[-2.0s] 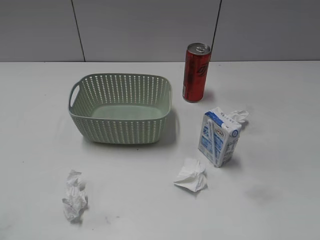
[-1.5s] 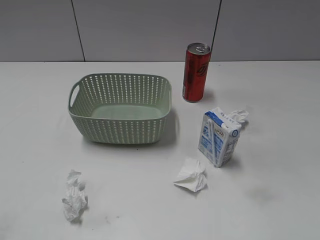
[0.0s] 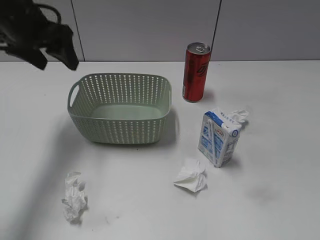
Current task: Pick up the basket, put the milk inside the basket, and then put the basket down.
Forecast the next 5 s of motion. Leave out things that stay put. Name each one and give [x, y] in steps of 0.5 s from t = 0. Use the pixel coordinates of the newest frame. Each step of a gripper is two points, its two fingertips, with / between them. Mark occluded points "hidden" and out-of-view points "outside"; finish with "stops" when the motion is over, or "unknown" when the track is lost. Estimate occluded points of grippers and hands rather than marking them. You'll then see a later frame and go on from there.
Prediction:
green plastic basket: [121, 109] [121, 109] [119, 109] [112, 104] [101, 89] [99, 87] stops
blue and white milk carton: [219, 137] [219, 137] [219, 137] [219, 137] [219, 137] [219, 137] [219, 137] [219, 137] [219, 137] [221, 137] [219, 126]
robot's left gripper: [44, 62]/[73, 63] [67, 105]/[91, 106] [81, 106]/[83, 106] [74, 102]/[74, 102] [58, 81]/[58, 81] stops
robot's right gripper: outside outside outside outside outside outside outside [255, 73]/[286, 64] [210, 119]/[235, 108] [203, 146]/[223, 137] [205, 139]/[217, 134]

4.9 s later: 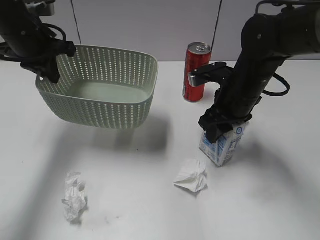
green plastic basket: [98, 86] [98, 86] [98, 86] [98, 87] [97, 89] [97, 91] [97, 91] [99, 91] [99, 91] [101, 91] [105, 99]
blue and white milk carton: [222, 136] [212, 93] [180, 54] [146, 45] [137, 64] [128, 83] [128, 83] [130, 82] [130, 82] [132, 80] [135, 88]
robot's left gripper: [56, 81]/[56, 81] [56, 81]/[56, 81] [56, 80]/[56, 80] [56, 80]/[56, 80] [57, 81]/[57, 81] [54, 82]/[54, 82] [55, 82]/[55, 82] [57, 82]/[57, 82] [57, 83]/[57, 83] [59, 83]/[59, 83] [64, 94]/[64, 94]
robot's right gripper: [206, 142]/[217, 138] [202, 113]/[214, 109] [167, 43]/[180, 40] [120, 54]/[132, 48] [114, 80]/[125, 74] [103, 81]/[125, 71] [161, 7]/outside [313, 45]/outside outside outside outside

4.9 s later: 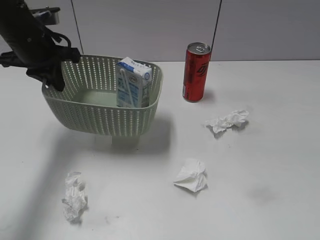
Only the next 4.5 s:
green plastic basket: [103, 95] [110, 110] [111, 113] stops
blue and white milk carton: [134, 84] [137, 101] [138, 103] stops
robot's left gripper: [62, 89]/[62, 89] [72, 105]/[72, 105] [63, 108]/[88, 106] [42, 83]/[73, 82] outside/[18, 26] outside outside stops

